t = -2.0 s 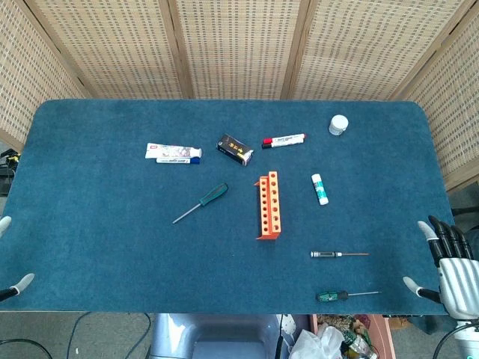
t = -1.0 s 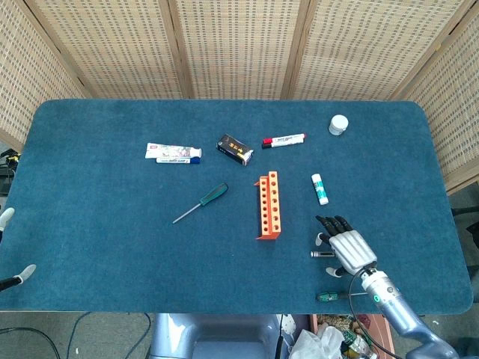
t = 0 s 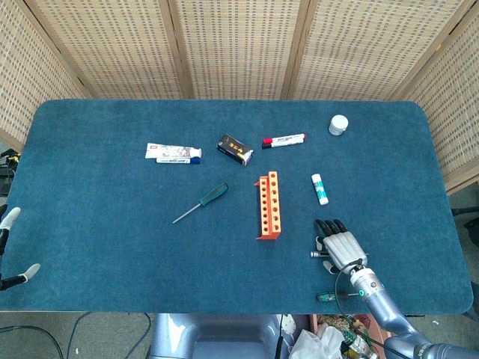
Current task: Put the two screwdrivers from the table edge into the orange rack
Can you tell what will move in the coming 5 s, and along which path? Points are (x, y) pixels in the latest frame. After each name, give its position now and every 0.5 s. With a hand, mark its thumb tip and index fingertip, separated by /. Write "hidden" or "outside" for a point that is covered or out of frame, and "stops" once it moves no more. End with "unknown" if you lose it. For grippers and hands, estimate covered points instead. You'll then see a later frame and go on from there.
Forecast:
slim black and silver screwdriver: (334, 254) (333, 253) (325, 241) (306, 219) (287, 206) (284, 206) (284, 208) (286, 209) (284, 212) (281, 220) (280, 223)
left robot hand: (39, 265)/(19, 209) (39, 264)/(19, 208) (39, 263)/(18, 207) (39, 261)/(18, 204) (41, 258)/(21, 201) (45, 256)/(26, 199) (46, 256)/(28, 199) stops
right robot hand: (324, 262)/(320, 249) (322, 259)/(318, 250) (317, 245)/(314, 236) (303, 221)/(301, 212) (287, 208)/(285, 199) (284, 208)/(282, 200) (284, 210)/(282, 202) (286, 211)/(284, 203) (284, 214)/(283, 206) (282, 223)/(280, 215) (281, 226)/(279, 218)

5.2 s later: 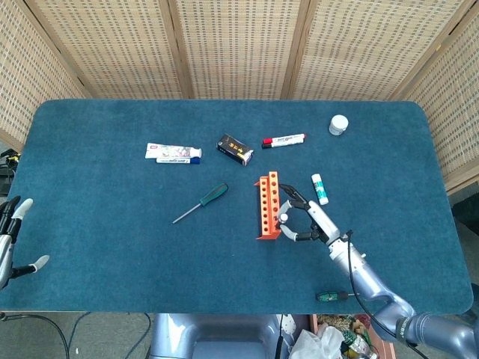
right robot hand: (281, 225)/(279, 218) (280, 226)/(277, 218) (279, 226)/(276, 218) (277, 228)/(274, 219) (278, 227)/(274, 202) (292, 240)/(287, 194) (327, 271)/(317, 226) (334, 296)/(322, 268) (333, 306)/(322, 285) (334, 305)/(326, 288) (334, 302)/(328, 289)

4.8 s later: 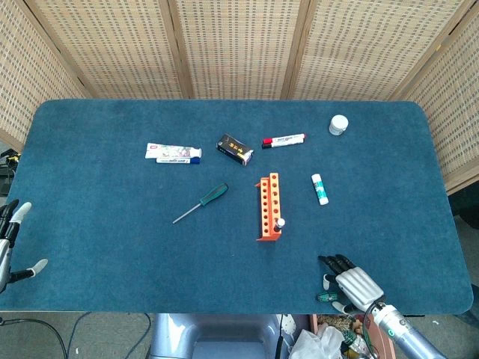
green and black screwdriver: (340, 296) (340, 295) (338, 287) (339, 242) (323, 190) (293, 163) (280, 162) (279, 172) (277, 175) (277, 181) (277, 192)
right robot hand: (333, 302)/(326, 288) (335, 301)/(332, 290) (332, 293)/(329, 283) (334, 247)/(334, 235) (319, 197)/(322, 182) (289, 171)/(294, 152) (276, 168)/(280, 149) (276, 177)/(280, 159) (273, 180)/(277, 163) (273, 185)/(276, 170) (274, 196)/(276, 182)

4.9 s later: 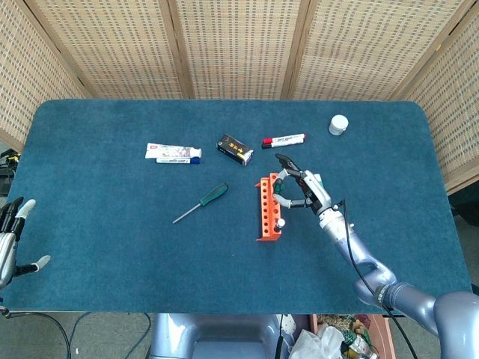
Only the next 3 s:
right robot hand: (274, 194)/(276, 180) (272, 203)/(274, 189) (272, 203)/(273, 190) (273, 201)/(270, 190) (275, 200)/(269, 183) (287, 201)/(282, 174) (332, 225)/(328, 176)

